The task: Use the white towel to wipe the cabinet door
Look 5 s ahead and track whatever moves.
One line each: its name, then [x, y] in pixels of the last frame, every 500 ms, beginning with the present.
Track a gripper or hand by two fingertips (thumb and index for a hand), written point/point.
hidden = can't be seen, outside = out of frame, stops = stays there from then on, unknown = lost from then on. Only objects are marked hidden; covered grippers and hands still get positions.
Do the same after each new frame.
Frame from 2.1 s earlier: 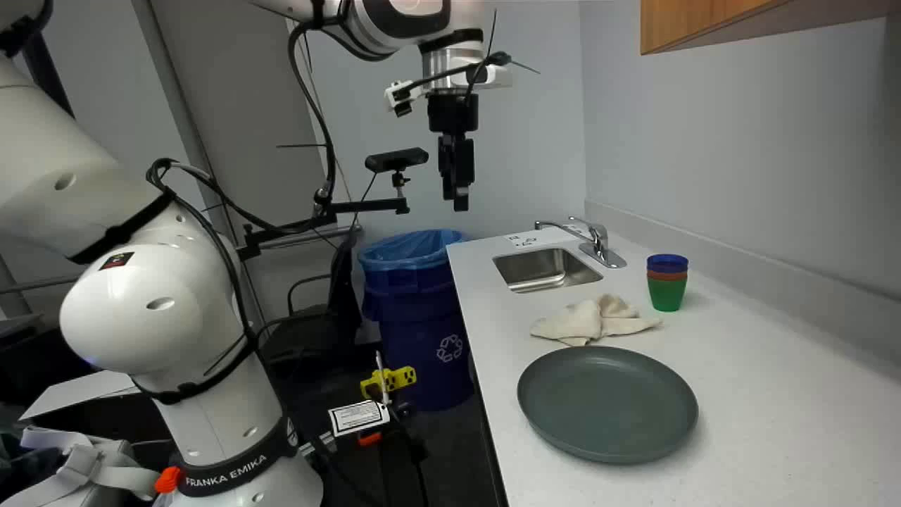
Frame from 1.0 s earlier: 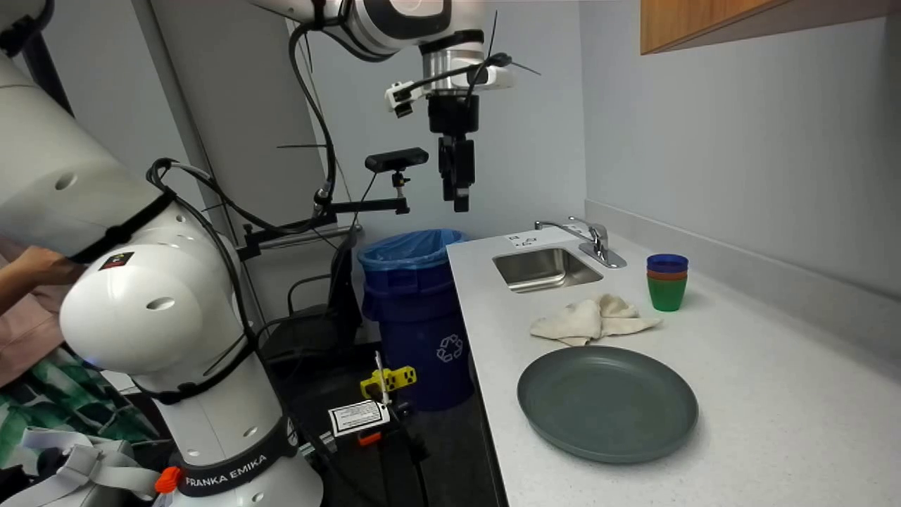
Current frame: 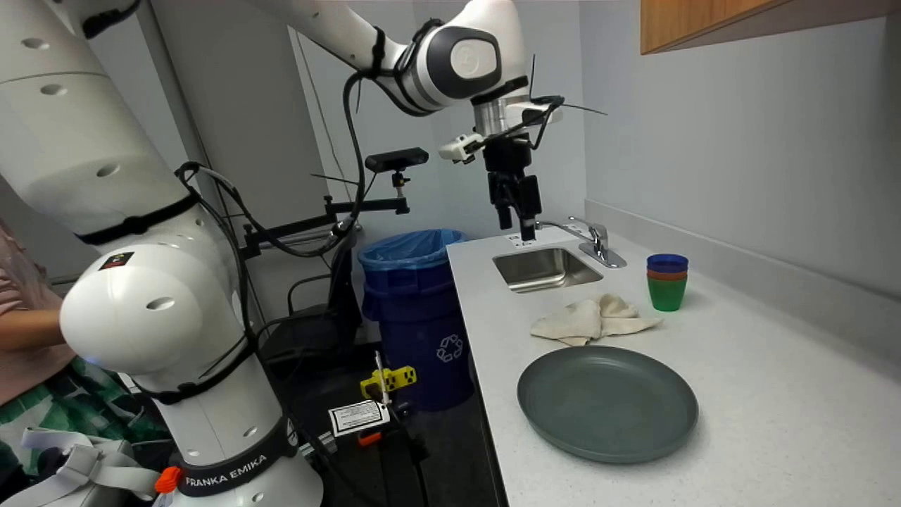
white towel: [594, 320] [594, 320] [594, 320] [594, 320] [594, 320] [594, 319] [594, 319] [591, 315] [573, 300] [553, 279] [532, 252]
human hand: outside [82, 268]/[96, 273] outside outside outside outside outside outside [31, 249]/[65, 269] [33, 245]/[67, 264] [36, 237]/[71, 254]
gripper: [529, 239]/[509, 229] [549, 252]/[527, 241] [556, 258]/[533, 246] [588, 277]/[559, 263] [586, 301]/[559, 283] [594, 322]/[567, 303] [595, 328]/[575, 315] [592, 319]/[588, 316] [583, 298]/[581, 297] [555, 263]/[553, 262] [530, 231]/[528, 230]

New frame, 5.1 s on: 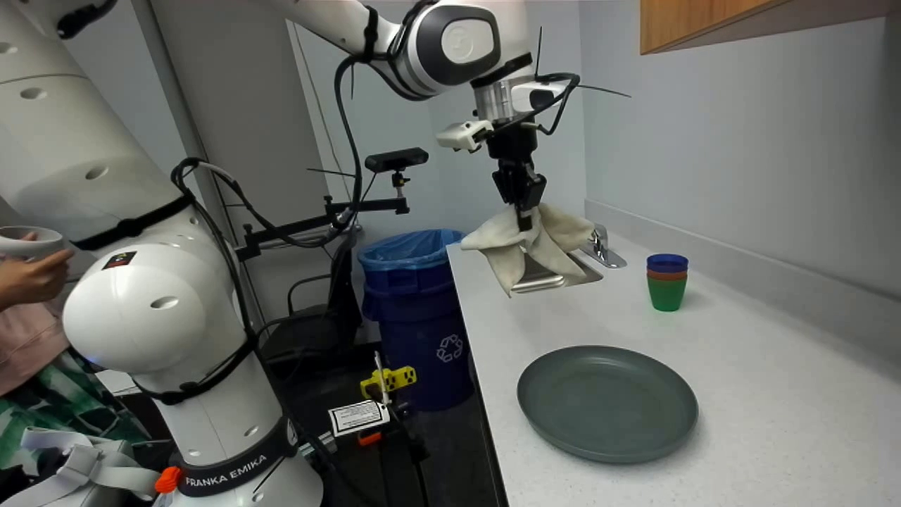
white towel: [527, 245] [528, 245] [567, 245] [586, 197] [590, 130] [615, 71] [634, 50] [626, 32] [614, 13] [608, 3] hidden
human hand: [37, 235]/[72, 252] [76, 243]/[96, 256] [51, 231]/[72, 242] [28, 225]/[49, 238] outside outside outside outside outside outside outside
gripper: [527, 230]/[525, 229] [527, 232]/[525, 231] [564, 226]/[562, 226] [576, 187]/[575, 186] [578, 111]/[577, 111] [613, 43]/[611, 43] [640, 1]/[637, 1] [640, 0]/[637, 1] outside outside outside

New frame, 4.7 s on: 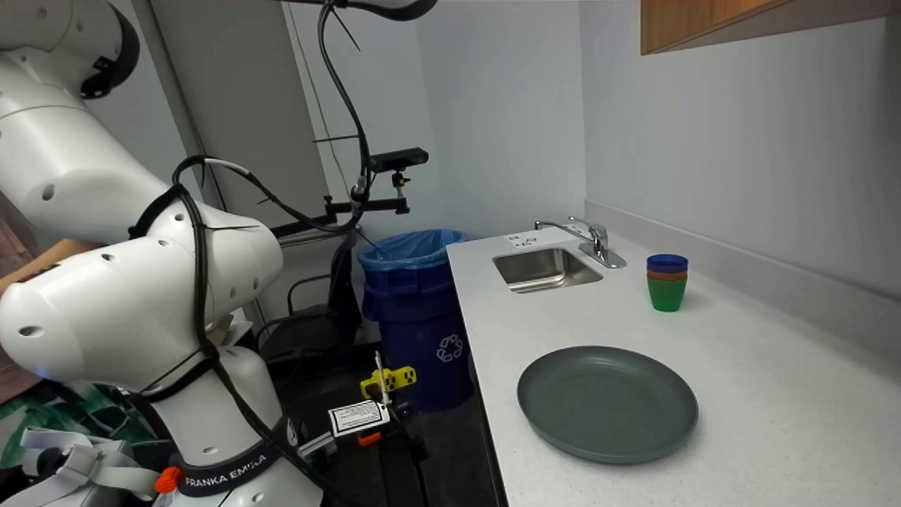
white towel: hidden hidden hidden [688, 68] [694, 84] [666, 20] hidden hidden hidden [690, 42] [689, 100]
human hand: outside outside outside outside [62, 225]/[87, 237] outside outside outside outside outside [31, 230]/[68, 245]
gripper: outside outside outside outside [715, 48]/[713, 48] outside outside outside outside outside [730, 72]/[728, 71]

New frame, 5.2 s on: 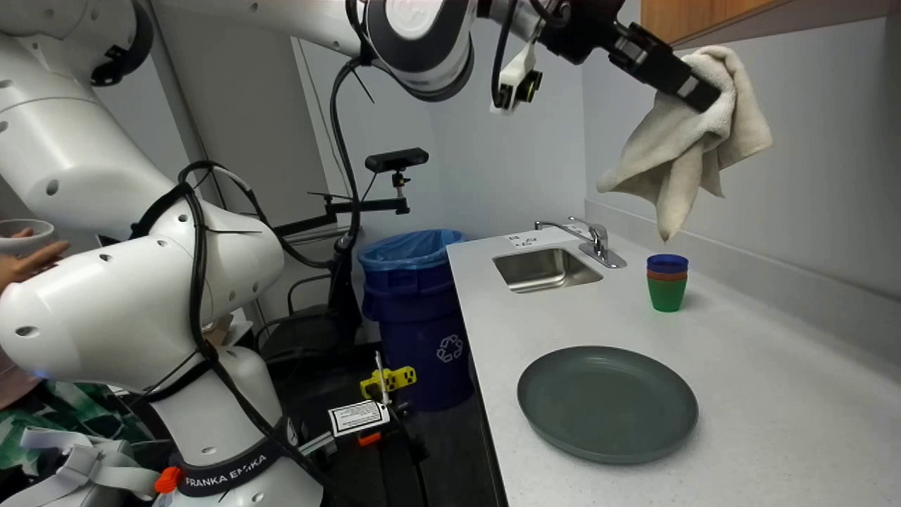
white towel: [688, 135] [650, 32] hidden hidden hidden [660, 23] [665, 138] [678, 285] [712, 319] [741, 341] [752, 425]
human hand: [31, 230]/[68, 245] outside outside outside outside outside outside outside [93, 383]/[115, 389] [84, 386]/[112, 394] [79, 385]/[111, 394]
gripper: [711, 99]/[709, 98] outside outside outside outside outside [712, 79]/[709, 78] [694, 271]/[692, 268] [750, 293]/[749, 290] [774, 306]/[773, 303] [781, 353]/[773, 334]

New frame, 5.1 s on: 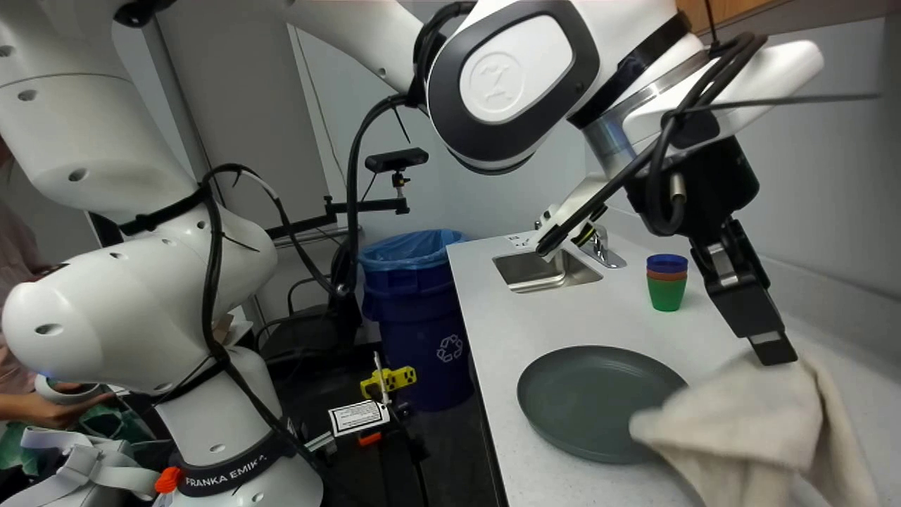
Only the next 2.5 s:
human hand: [79, 384]/[111, 394] outside outside [8, 269]/[42, 280] outside [7, 339]/[17, 380]
gripper: [781, 358]/[771, 334] [764, 336]/[742, 287] [689, 254]/[669, 225] [627, 180]/[608, 170] [606, 159]/[590, 153] [606, 159]/[590, 153]

